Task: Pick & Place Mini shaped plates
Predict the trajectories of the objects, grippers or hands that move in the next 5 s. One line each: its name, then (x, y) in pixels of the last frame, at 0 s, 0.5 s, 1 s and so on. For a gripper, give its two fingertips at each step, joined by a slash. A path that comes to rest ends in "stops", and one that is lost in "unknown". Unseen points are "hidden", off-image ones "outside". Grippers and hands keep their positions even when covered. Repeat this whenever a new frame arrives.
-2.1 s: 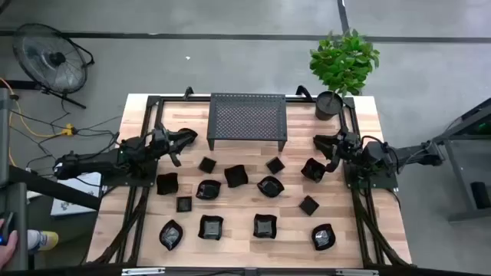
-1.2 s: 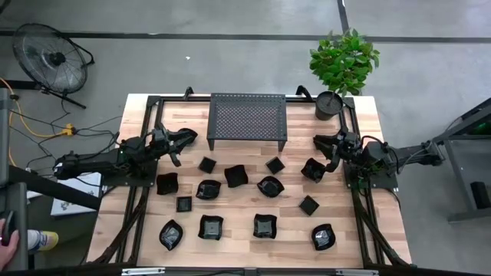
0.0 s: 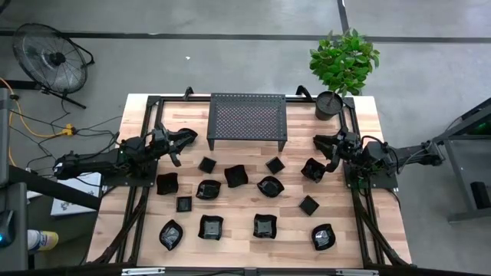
robot's right gripper: (313, 141)/(315, 136) (313, 141)/(315, 136) (315, 137)/(317, 133) (330, 119)/(335, 116) (337, 121)/(343, 120) (332, 143)/(337, 142) (328, 143)/(333, 142) (328, 140)/(333, 139) (325, 140)/(330, 139) stops

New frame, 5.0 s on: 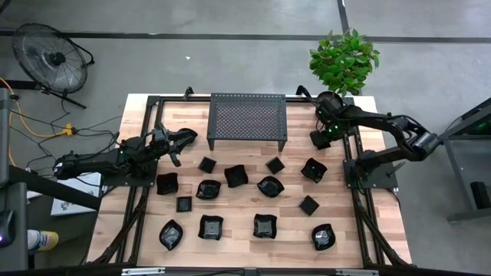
small black square dish: (322, 142) (321, 142) (316, 139) (311, 135) (303, 129) (289, 122) (274, 114) (273, 108) stops
robot's right gripper: (327, 140)/(328, 140) (327, 140)/(327, 140) (320, 136)/(321, 136) (315, 132)/(315, 132) (306, 123)/(306, 123) (287, 111)/(287, 111) (277, 110)/(277, 110) (277, 105)/(277, 105) (280, 104)/(280, 104) stops

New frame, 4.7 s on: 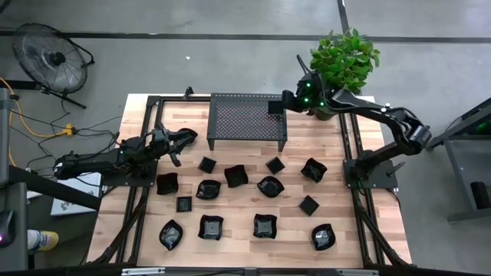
robot's right gripper: (281, 106)/(281, 106) (281, 106)/(281, 106) (281, 107)/(281, 107) (281, 109)/(281, 109) (281, 109)/(282, 109) (279, 109)/(282, 109) (285, 109)/(289, 110) (299, 125)/(303, 124) (311, 148)/(314, 146) (318, 158)/(321, 155) (314, 170)/(317, 167)

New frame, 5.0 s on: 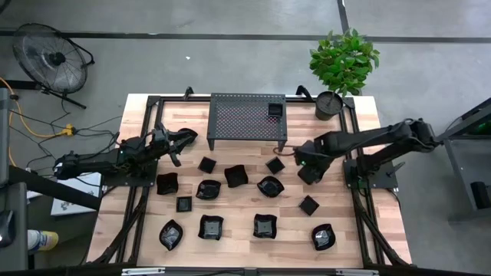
black wavy dish: (314, 170) hidden hidden hidden (315, 170) (315, 170) (318, 170) (314, 162) (305, 153) (295, 144) (282, 133)
robot's right gripper: (314, 170)/(317, 167) (309, 179)/(312, 175) (307, 178)/(312, 173) (308, 178)/(312, 173) (309, 179)/(311, 176) (310, 177)/(310, 177) (314, 177)/(314, 177) (313, 172)/(313, 172) (305, 164)/(305, 164) (296, 158)/(296, 158) (276, 155)/(276, 155)

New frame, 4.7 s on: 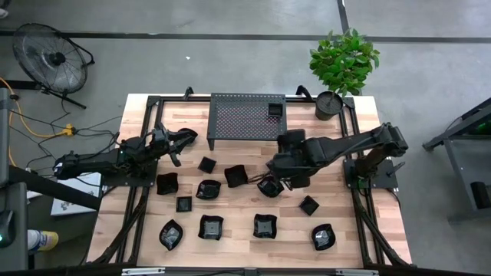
black wavy dish: (292, 140) (275, 128) (259, 116) (246, 107) (244, 109) (248, 109) stops
robot's right gripper: (291, 155)/(291, 155) (265, 149)/(265, 149) (251, 123)/(251, 123) (250, 119)/(250, 119) (250, 119)/(250, 119) (254, 119)/(254, 119) (255, 118)/(255, 118) (255, 119)/(255, 118) (256, 118)/(253, 112) (274, 127)/(276, 120) (298, 154)/(301, 147)

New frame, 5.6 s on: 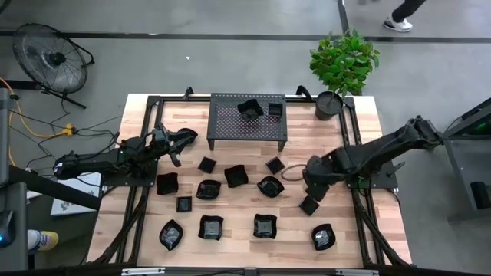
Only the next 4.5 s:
robot's right gripper: (320, 187)/(324, 181) (315, 200)/(319, 195) (312, 201)/(316, 196) (310, 201)/(313, 197) (310, 202)/(314, 197) (309, 201)/(313, 197) (309, 201)/(314, 197) (311, 202)/(315, 198) (314, 201)/(314, 201) (313, 203)/(313, 202)

